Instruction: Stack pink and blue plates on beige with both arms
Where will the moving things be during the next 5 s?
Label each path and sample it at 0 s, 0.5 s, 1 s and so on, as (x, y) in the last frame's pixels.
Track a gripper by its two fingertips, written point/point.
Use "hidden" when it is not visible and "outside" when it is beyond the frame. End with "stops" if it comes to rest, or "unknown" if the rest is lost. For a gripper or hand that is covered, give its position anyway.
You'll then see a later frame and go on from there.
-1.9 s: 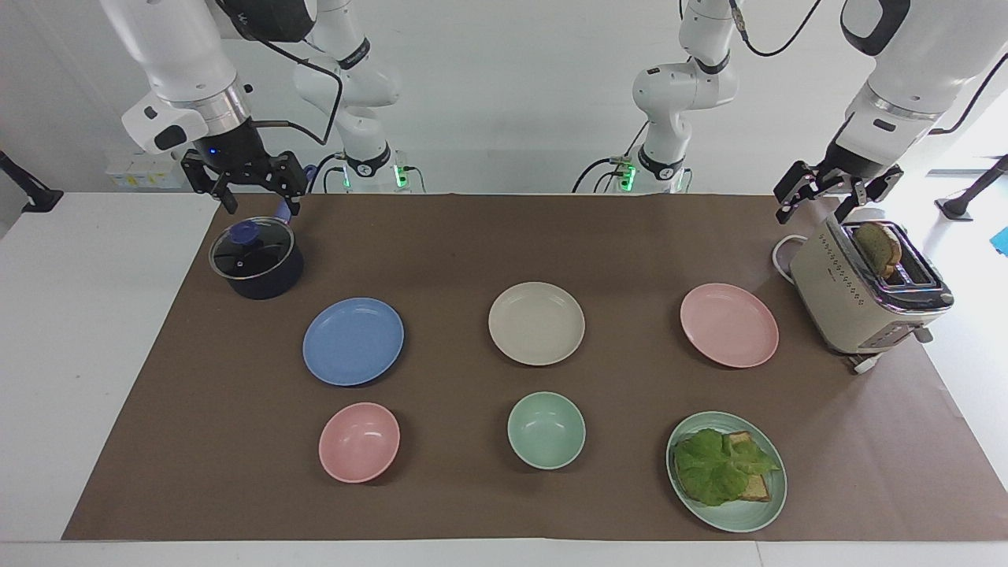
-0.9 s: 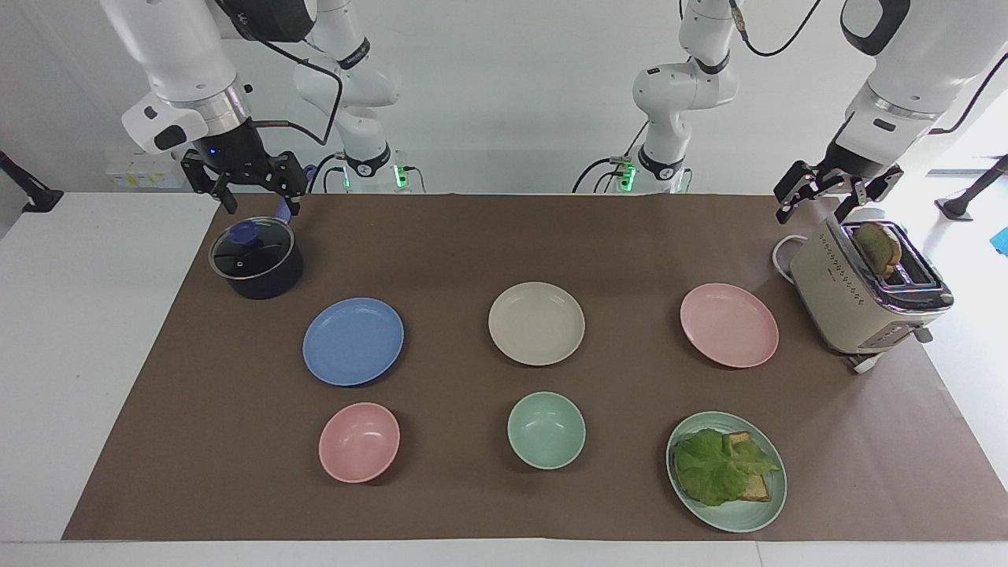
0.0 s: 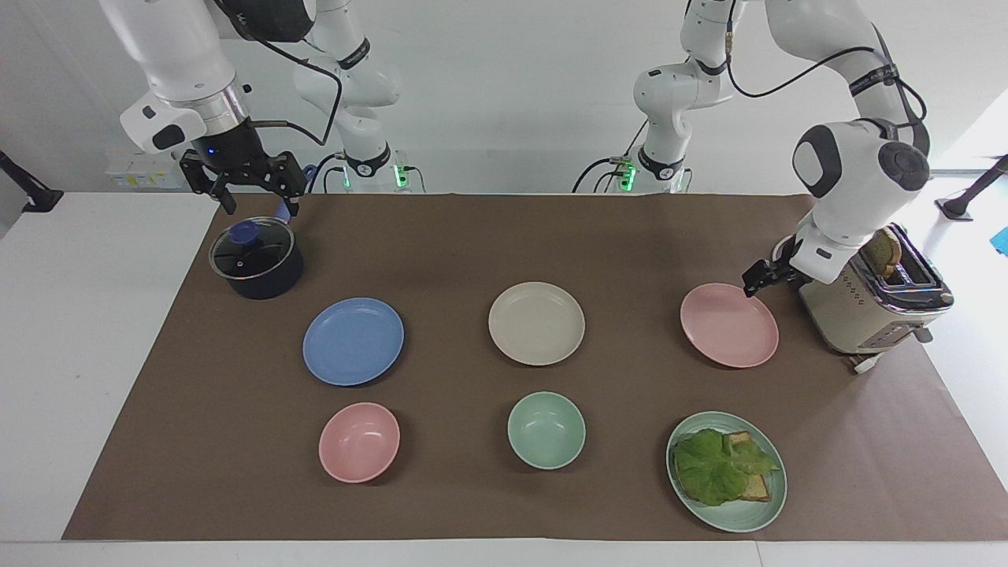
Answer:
pink plate: (729, 324) (729, 324) (728, 325) (726, 326) (724, 323) (717, 311) (699, 289) (598, 277) (554, 298) (535, 321) (535, 321)
blue plate: (353, 340) (353, 340) (353, 340) (353, 340) (353, 340) (354, 340) (356, 341) (356, 346) (356, 346) (357, 341) (359, 309)
robot's left gripper: (753, 291)/(794, 285) (748, 309)/(784, 301) (748, 305)/(774, 297) (758, 303)/(761, 302) (757, 304)/(761, 303) (758, 303)/(760, 302) (751, 272)/(753, 272) (639, 259)/(641, 259) (590, 300)/(591, 300) (577, 306)/(579, 306) (569, 310)/(599, 304)
robot's right gripper: (234, 210)/(293, 212) (221, 219)/(280, 221) (227, 278)/(282, 278) (261, 325)/(308, 321) (275, 343)/(314, 340) (296, 352)/(326, 346) (307, 351)/(313, 350) (306, 351)/(308, 351) (306, 351)/(308, 351) (305, 348)/(306, 347) (307, 316)/(309, 316)

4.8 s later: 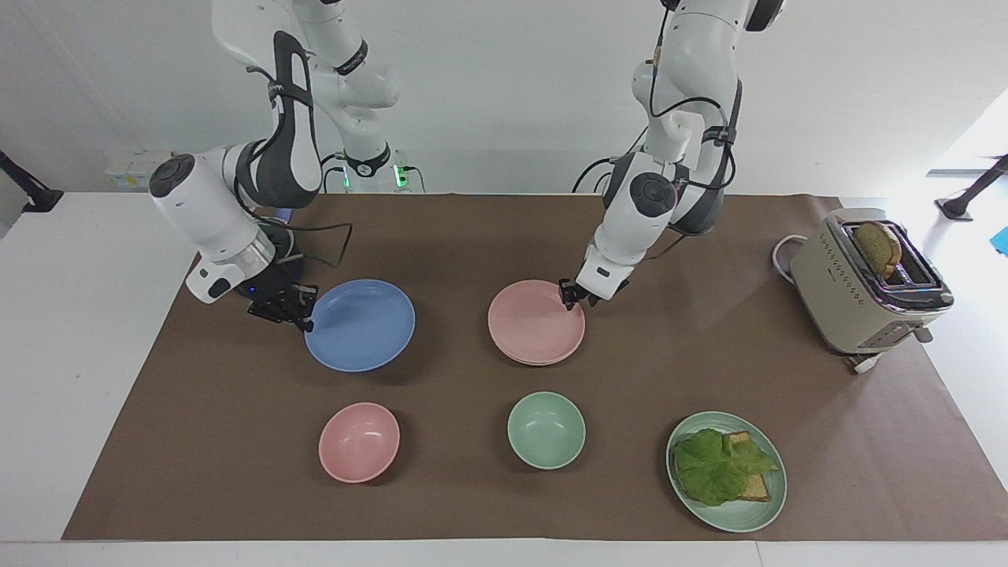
blue plate: (359, 324) (359, 282) (374, 267) (455, 268) (517, 297) (542, 316) stops
robot's left gripper: (570, 308)/(590, 305) (621, 316)/(661, 311) (738, 290)/(786, 288) (772, 229)/(825, 227) (773, 227)/(826, 226) (773, 227)/(826, 226) (773, 227)/(826, 226) (783, 228)/(836, 225) stops
robot's right gripper: (307, 329)/(309, 329) (304, 285)/(306, 284) (308, 274)/(310, 273) (401, 267)/(403, 267) (468, 303)/(470, 303) (496, 323)/(498, 323) (492, 326)/(493, 325) (490, 325)/(493, 324) (469, 323)/(498, 317) (365, 311)/(413, 310) (289, 262)/(341, 268)

